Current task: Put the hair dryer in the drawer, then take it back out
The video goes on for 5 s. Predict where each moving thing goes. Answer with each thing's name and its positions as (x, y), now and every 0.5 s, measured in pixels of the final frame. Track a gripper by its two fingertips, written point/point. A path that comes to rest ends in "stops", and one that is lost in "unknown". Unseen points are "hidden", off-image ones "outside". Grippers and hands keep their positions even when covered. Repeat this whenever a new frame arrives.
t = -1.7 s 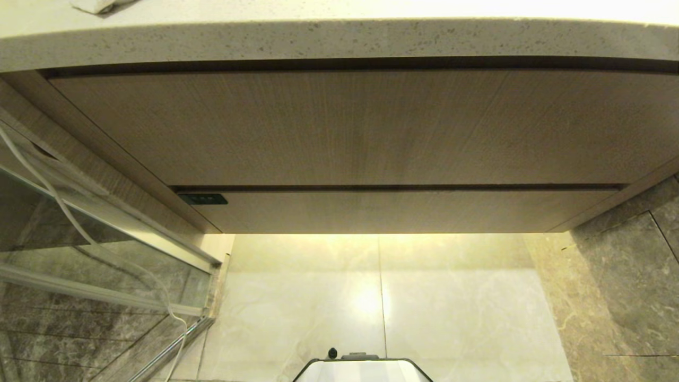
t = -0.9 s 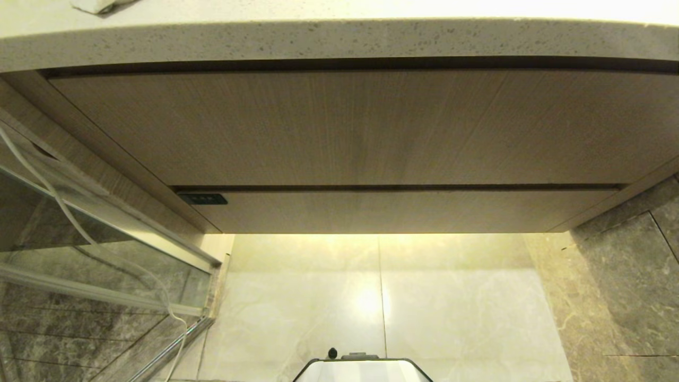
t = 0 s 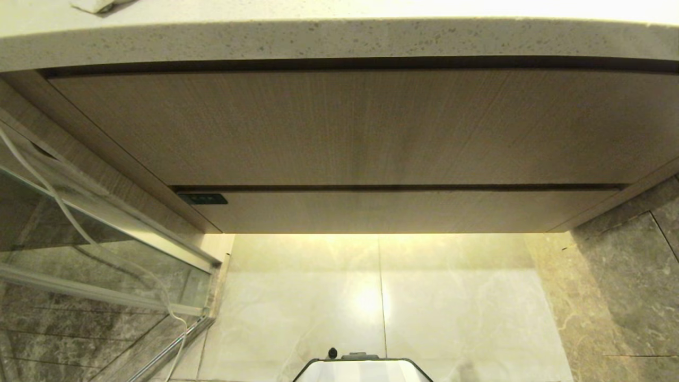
robot's right gripper: outside (573, 281)/(574, 280) (496, 290)/(501, 270) (470, 265)/(476, 227) (461, 247)/(463, 202) (456, 249)/(459, 203) (450, 241)/(454, 197) (446, 235)/(453, 192) (445, 233)/(453, 191) (444, 231)/(452, 189) (438, 226)/(447, 186)

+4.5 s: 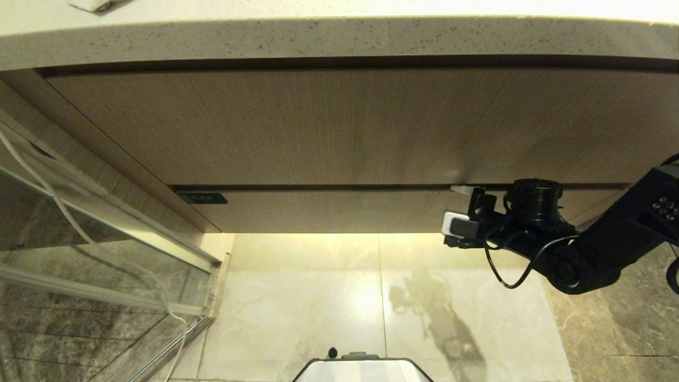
light wooden drawer: (395, 210) (395, 217) (395, 225) (396, 232) (396, 239) (397, 247) (399, 276) stops
robot's right gripper: (443, 231)/(452, 189) (438, 226)/(447, 186) (446, 255)/(452, 213) (461, 270)/(465, 227) (475, 284)/(478, 239) (507, 326)/(517, 281) outside/(562, 329) (580, 372)/(583, 341) (568, 308)/(568, 307) (601, 308)/(602, 307) outside

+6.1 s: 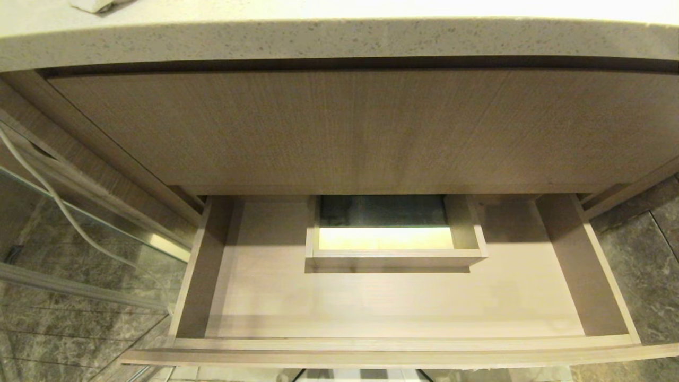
light wooden drawer: (399, 280) (399, 280) (395, 280) (392, 283) (389, 289) (387, 292) (385, 294) (384, 295) (384, 297) (387, 315) (389, 342)
white hair dryer: hidden hidden (660, 2) (650, 31) (628, 70) (609, 93) (598, 106) (588, 115) (585, 121) (598, 139) (618, 169)

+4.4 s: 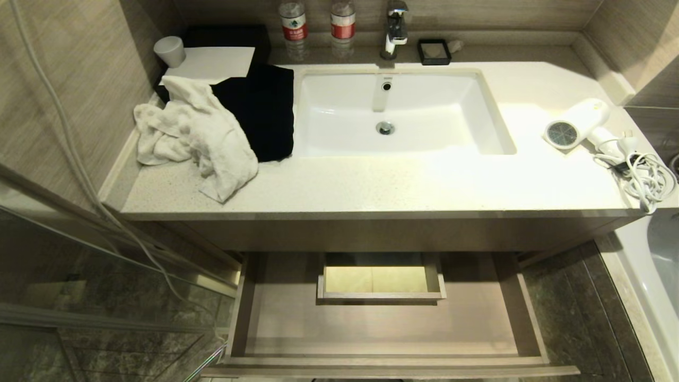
light wooden drawer: (386, 310) (388, 337) (390, 363) (390, 374) stops
white hair dryer: (594, 134) (614, 163) (635, 194) (646, 213) stops

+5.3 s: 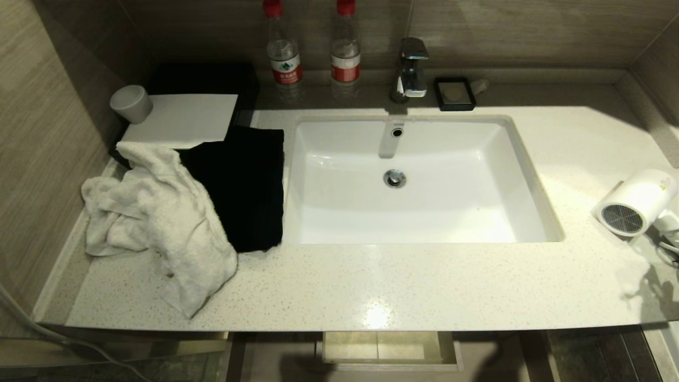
light wooden drawer: (390, 375) (390, 375) (390, 375) (390, 375) (390, 375) (390, 375) (390, 375) (390, 371) (390, 352) (387, 327) (385, 301)
white hair dryer: (650, 214) (650, 214) (649, 213) (648, 211) (646, 209) (641, 205) (650, 193) (653, 186) (656, 180) stops
robot's right gripper: outside outside (666, 263)/outside (653, 264)/outside (656, 268)/outside (670, 258)/outside outside outside outside stops

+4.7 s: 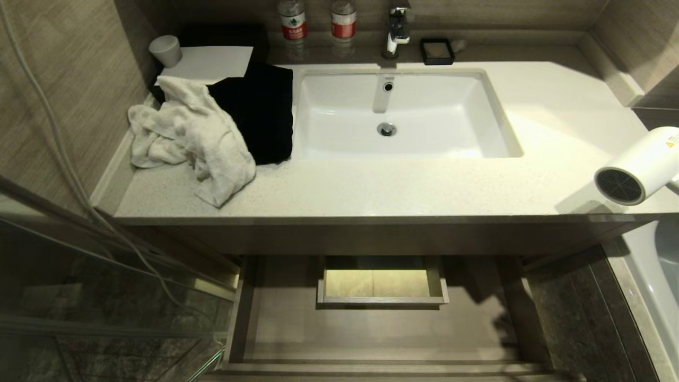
light wooden drawer: (386, 314) (383, 289) (382, 271) (381, 263) (383, 261) (385, 258) (387, 255) (391, 257) (395, 260) (397, 268) (398, 272)
white hair dryer: (655, 176) (653, 177) (650, 182) (646, 188) (643, 195) (641, 200) (640, 205) (632, 216) (623, 228) (611, 271) (599, 309)
robot's right gripper: outside outside outside outside outside outside outside outside outside (668, 327)/outside (672, 358)/outside

